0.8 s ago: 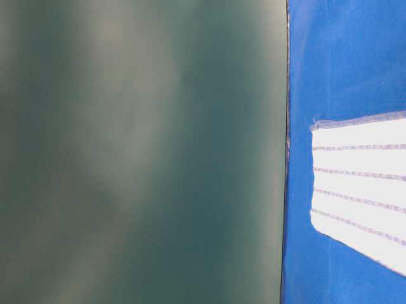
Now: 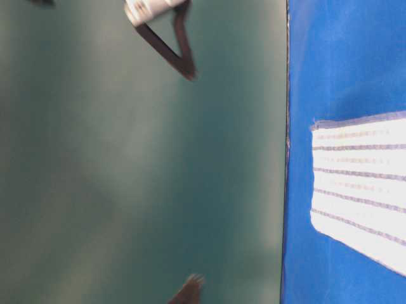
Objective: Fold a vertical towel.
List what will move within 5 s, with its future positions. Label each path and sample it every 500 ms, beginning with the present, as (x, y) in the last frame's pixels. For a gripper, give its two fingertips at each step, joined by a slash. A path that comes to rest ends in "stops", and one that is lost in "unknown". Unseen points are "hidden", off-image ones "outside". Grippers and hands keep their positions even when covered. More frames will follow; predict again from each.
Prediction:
white towel with blue stripes: (363, 187) (363, 187) (363, 187) (362, 186) (361, 186) (348, 183) (334, 179) (327, 177) (348, 178) (379, 179) (379, 182)
left gripper: (193, 276)/(202, 279) (250, 251)/(257, 254) (307, 226)/(312, 229) (316, 220)/(321, 223) (309, 221)/(314, 225) (276, 215)/(281, 219) (250, 216)/(255, 219) (249, 228)/(254, 232) (301, 252)/(308, 258) (399, 285)/(403, 290) (403, 285)/(405, 291)
right gripper: (192, 80)/(197, 77) (251, 105)/(255, 102) (310, 130)/(314, 127) (318, 133)/(322, 130) (315, 133)/(319, 129) (283, 133)/(288, 129) (250, 132)/(255, 129) (243, 124)/(249, 120) (290, 113)/(296, 106) (380, 105)/(388, 96) (391, 112)/(399, 104)

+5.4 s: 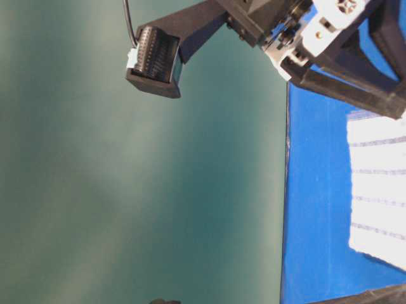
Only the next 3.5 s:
left gripper: (405, 284)/(405, 292) (306, 294)/(313, 297) outside outside outside outside outside outside
right gripper: (398, 118)/(405, 110) (311, 110)/(320, 92) outside outside outside outside outside outside

